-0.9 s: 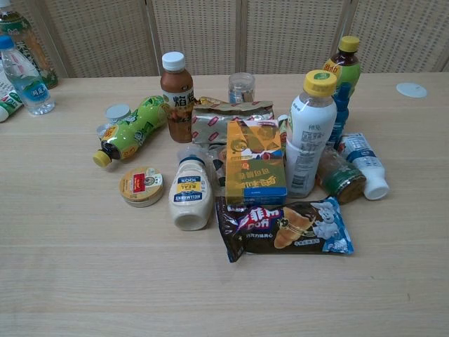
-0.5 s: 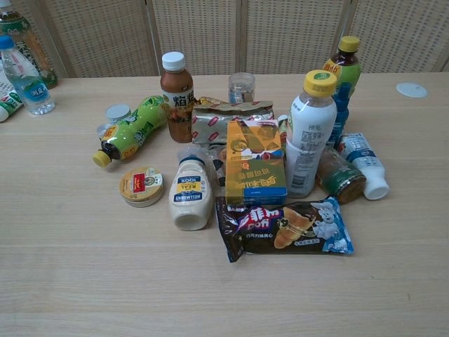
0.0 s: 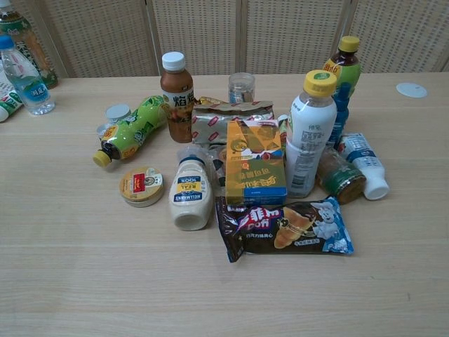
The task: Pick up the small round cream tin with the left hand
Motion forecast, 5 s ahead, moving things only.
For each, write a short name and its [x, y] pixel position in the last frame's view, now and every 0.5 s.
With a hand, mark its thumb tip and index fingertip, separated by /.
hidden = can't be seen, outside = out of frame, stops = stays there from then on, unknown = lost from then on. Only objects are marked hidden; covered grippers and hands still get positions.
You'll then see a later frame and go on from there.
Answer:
small round cream tin: [142, 187] [142, 187] [142, 187] [142, 187] [142, 187] [142, 187] [142, 187] [141, 188] [137, 187] [132, 149] [126, 72]
left robot hand: outside outside [34, 183]/[92, 120] [114, 207]/[166, 149] [116, 216]/[164, 159] [123, 218]/[170, 163] [128, 219]/[173, 164] [131, 217]/[169, 169] [131, 212]/[156, 175] [125, 175]/[152, 136] [118, 102]/[148, 58]

